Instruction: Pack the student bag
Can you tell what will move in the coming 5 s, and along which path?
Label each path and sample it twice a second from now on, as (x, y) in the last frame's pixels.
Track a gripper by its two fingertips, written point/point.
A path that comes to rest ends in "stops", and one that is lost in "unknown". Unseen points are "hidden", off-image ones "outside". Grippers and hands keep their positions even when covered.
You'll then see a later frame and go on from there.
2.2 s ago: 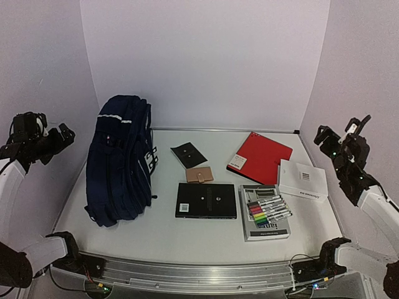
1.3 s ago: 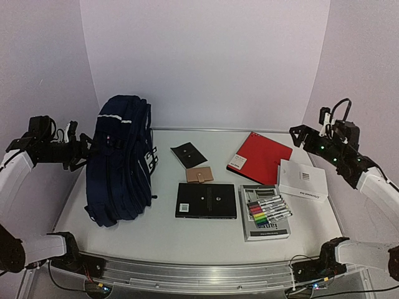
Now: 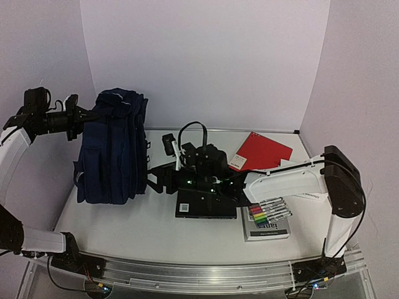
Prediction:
navy backpack: (113, 149) (110, 153) (134, 141) (158, 129) (168, 125) (170, 125) (172, 125) (171, 126) (166, 127) (165, 128) (163, 129)
robot's left gripper: (99, 117)/(99, 116) (100, 118)/(100, 116) (93, 111)/(99, 94) (90, 115)/(97, 105) (98, 134)/(106, 124) (134, 140)/(147, 137) (148, 134)/(153, 135) (141, 137)/(142, 137) (134, 139)/(135, 139) (133, 140)/(133, 141) (130, 141)/(131, 141)
robot's right gripper: (141, 176)/(152, 172) (136, 175)/(141, 173) (146, 158)/(146, 158) (169, 118)/(169, 118) (176, 116)/(177, 116) (178, 119)/(178, 119) (188, 120)/(189, 121) (218, 100)/(235, 114) (232, 119)/(251, 122) (215, 138)/(230, 134) (199, 126)/(207, 123)

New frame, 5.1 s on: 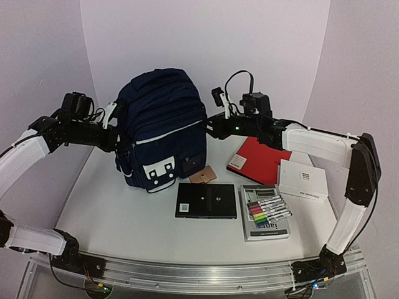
tan wallet: (201, 174) (203, 176) (205, 180) stops
robot's left gripper: (130, 140)/(131, 141) (122, 129)/(123, 129) (126, 116)/(127, 116) (128, 110)/(129, 111) (124, 108)/(125, 108) (125, 107)/(126, 108) (125, 108)/(126, 108) (125, 107)/(126, 108) (105, 113)/(122, 109) (112, 110)/(124, 98) (124, 106)/(133, 94)
robot's right gripper: (199, 125)/(205, 122) (194, 128)/(195, 127) (158, 150)/(158, 150) (149, 151)/(158, 148) (201, 120)/(219, 120) (196, 147)/(204, 144) (192, 137)/(199, 136) (194, 143)/(197, 143) (197, 144)/(197, 144) (191, 149)/(191, 149) (175, 159)/(175, 159)

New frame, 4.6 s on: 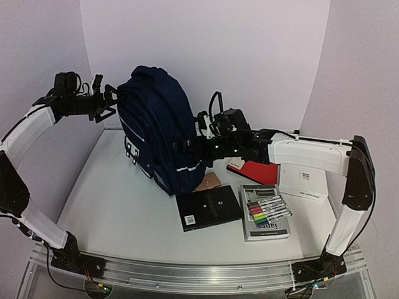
robot's left gripper: (116, 111)/(127, 98) (122, 106)/(133, 96) (127, 122)/(140, 120) (134, 121)/(138, 120) (135, 120)/(136, 120) stops
robot's right gripper: (189, 150)/(189, 150) (176, 157)/(177, 157) (185, 158)/(185, 158) (193, 145)/(199, 146) (179, 152)/(189, 153) (186, 164)/(196, 165) (186, 160)/(186, 160) (183, 140)/(183, 140) (179, 135)/(184, 136) (181, 157)/(191, 158) (187, 156)/(190, 156)

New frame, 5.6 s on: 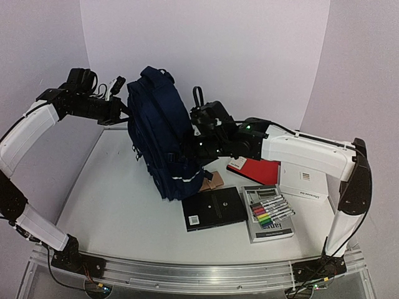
navy backpack: (163, 134) (161, 132) (159, 130) (169, 133) (182, 132) (191, 137) (199, 151) (204, 160) (205, 164) (205, 167) (204, 169)
robot's left gripper: (135, 117)/(135, 117) (133, 111)/(134, 110) (131, 99)/(132, 100) (145, 116)/(146, 117) (132, 102)/(149, 109) (153, 137)/(170, 143) (170, 130)/(188, 136) (181, 148)/(195, 158) (157, 177)/(177, 176) (164, 187)/(175, 173) (166, 187)/(173, 177)
robot's right gripper: (184, 148)/(185, 148) (170, 112)/(171, 112) (169, 105)/(170, 105) (179, 123)/(180, 123) (198, 127)/(199, 128) (201, 126)/(202, 126) (211, 135)/(212, 136) (217, 162)/(218, 163) (219, 185)/(221, 186) (211, 197)/(224, 199) (217, 203)/(224, 204)

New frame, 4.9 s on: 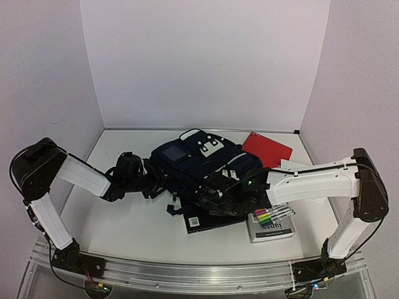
navy backpack: (205, 169) (202, 169) (194, 169) (178, 168) (177, 171) (177, 172) (176, 173) (172, 179) (167, 187) (160, 189) (136, 172)
robot's left gripper: (166, 187)/(174, 176) (167, 184)/(169, 181) (150, 170)/(151, 170) (128, 174)/(133, 170) (158, 149)/(177, 153) (185, 168)/(203, 183) (193, 174)/(193, 175) (176, 168)/(177, 169) (163, 154)/(164, 154) (157, 148)/(157, 149) (128, 131)/(129, 131)
robot's right gripper: (216, 203)/(225, 204) (219, 204)/(220, 204) (224, 184)/(224, 184) (224, 186)/(224, 186) (222, 188)/(222, 188) (222, 188)/(222, 188) (226, 187)/(226, 187) (229, 169)/(229, 169) (207, 159)/(207, 159) (199, 158)/(202, 159) (227, 139)/(249, 144)

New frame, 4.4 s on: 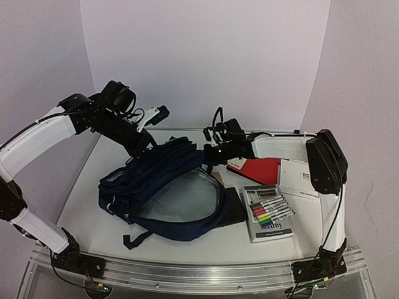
navy backpack: (163, 191) (140, 174) (129, 166) (129, 167) (129, 167) (129, 167) (129, 166) (129, 170) (129, 175) (129, 178) (129, 178)
red folder: (260, 159) (260, 159) (260, 159) (260, 159) (260, 159) (261, 158) (262, 158) (250, 158) (229, 158) (213, 158) (210, 158)
robot's left gripper: (159, 152)/(160, 153) (132, 130)/(133, 130) (126, 134)/(126, 134) (126, 134)/(127, 134) (125, 133)/(126, 133) (125, 133)/(125, 132) (125, 132)/(125, 132) (124, 136)/(135, 128) (157, 140)/(167, 129) (170, 154)/(178, 141) (182, 159)/(190, 145)
robot's right gripper: (199, 160)/(199, 160) (221, 140)/(242, 145) (230, 166)/(252, 161) (238, 172)/(253, 162) (233, 171)/(245, 162) (234, 170)/(241, 163) (238, 164)/(238, 163) (240, 149)/(240, 149) (219, 145)/(219, 145) (194, 162)/(194, 162) (193, 165)/(193, 165)

